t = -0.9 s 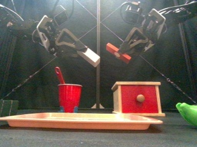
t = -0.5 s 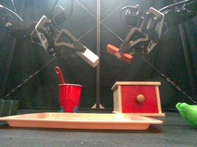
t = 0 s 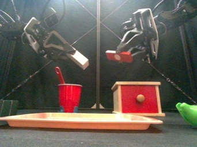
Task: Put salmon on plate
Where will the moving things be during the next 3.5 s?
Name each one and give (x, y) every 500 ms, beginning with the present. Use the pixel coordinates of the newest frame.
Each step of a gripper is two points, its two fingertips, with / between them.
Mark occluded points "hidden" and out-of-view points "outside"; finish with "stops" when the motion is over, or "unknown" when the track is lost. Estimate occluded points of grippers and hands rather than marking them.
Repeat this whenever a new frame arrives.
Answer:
salmon-colored block with round dot: (119, 56) (123, 63) (130, 69) (124, 80) (125, 92) (122, 101) (119, 109) (116, 118)
white rectangular block: (78, 59) (72, 59) (68, 63) stops
left gripper: (74, 52)/(69, 59) (69, 51)/(64, 60) (66, 55)/(61, 62) stops
right gripper: (117, 52)/(122, 60) (119, 58)/(126, 69) (125, 65)/(134, 76) (117, 78)/(129, 85) (114, 89)/(131, 95) (110, 95)/(130, 102) (107, 100)/(129, 109) (103, 106)/(128, 116)

